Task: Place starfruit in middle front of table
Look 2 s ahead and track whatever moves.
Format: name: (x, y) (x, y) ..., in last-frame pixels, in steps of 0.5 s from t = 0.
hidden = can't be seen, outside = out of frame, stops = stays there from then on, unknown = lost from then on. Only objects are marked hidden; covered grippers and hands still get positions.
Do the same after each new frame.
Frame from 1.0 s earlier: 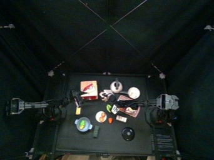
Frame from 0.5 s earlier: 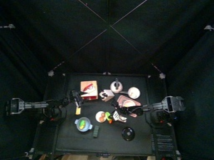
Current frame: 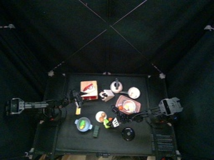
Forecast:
white slotted spatula: (115, 122) (116, 123) (114, 118) (114, 126) (112, 128)

